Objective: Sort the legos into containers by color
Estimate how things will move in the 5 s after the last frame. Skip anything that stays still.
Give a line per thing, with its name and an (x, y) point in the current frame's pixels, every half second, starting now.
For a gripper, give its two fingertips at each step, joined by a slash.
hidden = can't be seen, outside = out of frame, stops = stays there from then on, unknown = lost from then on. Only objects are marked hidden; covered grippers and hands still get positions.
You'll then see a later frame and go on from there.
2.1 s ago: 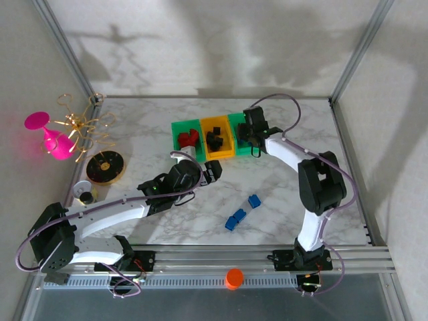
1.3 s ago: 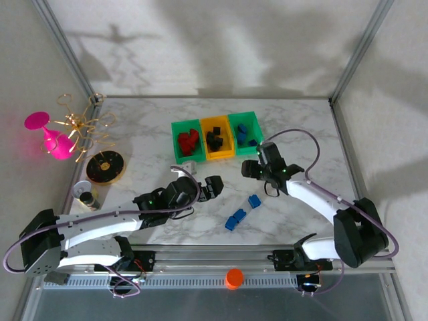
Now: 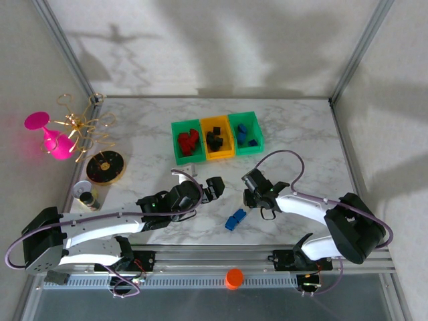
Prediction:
robot's left gripper: (200, 184)/(220, 179) (201, 178)/(222, 174) (193, 165)/(215, 159) (193, 165)/(214, 159) (194, 164)/(215, 159) (195, 181)/(215, 176) (196, 189)/(216, 185) (194, 189)/(214, 185) (193, 189)/(214, 185) (193, 189)/(214, 185) (192, 183)/(213, 179)
robot's right gripper: (248, 198)/(256, 198) (250, 166)/(258, 167) (248, 133)/(255, 134) (247, 125)/(257, 125) (244, 125)/(257, 125) (239, 161)/(253, 161) (233, 193)/(250, 192) (233, 206)/(251, 210) (234, 210)/(247, 215) (237, 209)/(244, 212) (239, 189)/(246, 192)

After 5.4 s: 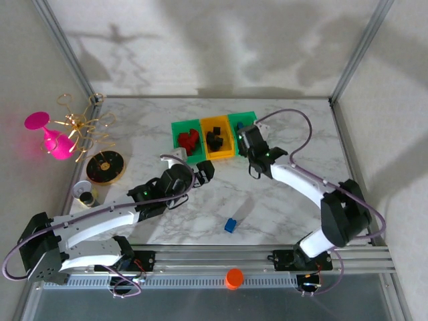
robot's left gripper: (187, 169)/(209, 163) (187, 160)/(207, 153) (188, 159)/(208, 152) (186, 163)/(205, 156) (185, 184)/(205, 178) (178, 190)/(197, 183) (177, 190)/(197, 183) (178, 190)/(197, 183) (180, 183)/(200, 177) (180, 170)/(201, 162) (181, 166)/(201, 159)
robot's right gripper: (247, 143)/(253, 144) (246, 119)/(252, 119) (240, 112)/(252, 111) (229, 125)/(245, 123) (224, 181)/(242, 178) (219, 214)/(240, 214) (224, 221)/(238, 223) (228, 220)/(236, 221) (235, 190)/(242, 191) (248, 138)/(255, 139) (247, 127)/(255, 128)

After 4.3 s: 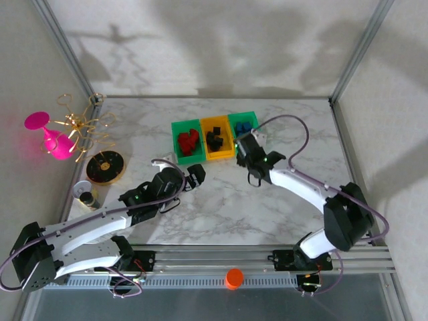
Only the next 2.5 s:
robot's left gripper: (179, 175)/(200, 167) (181, 167)/(202, 159) (181, 166)/(201, 158) (141, 153)/(164, 143) (108, 168)/(131, 157) (113, 161)/(136, 152)
robot's right gripper: (244, 154)/(252, 156) (249, 128)/(256, 129) (244, 125)/(256, 126) (282, 118)/(305, 127) (298, 156)/(319, 164) (287, 155)/(310, 158)

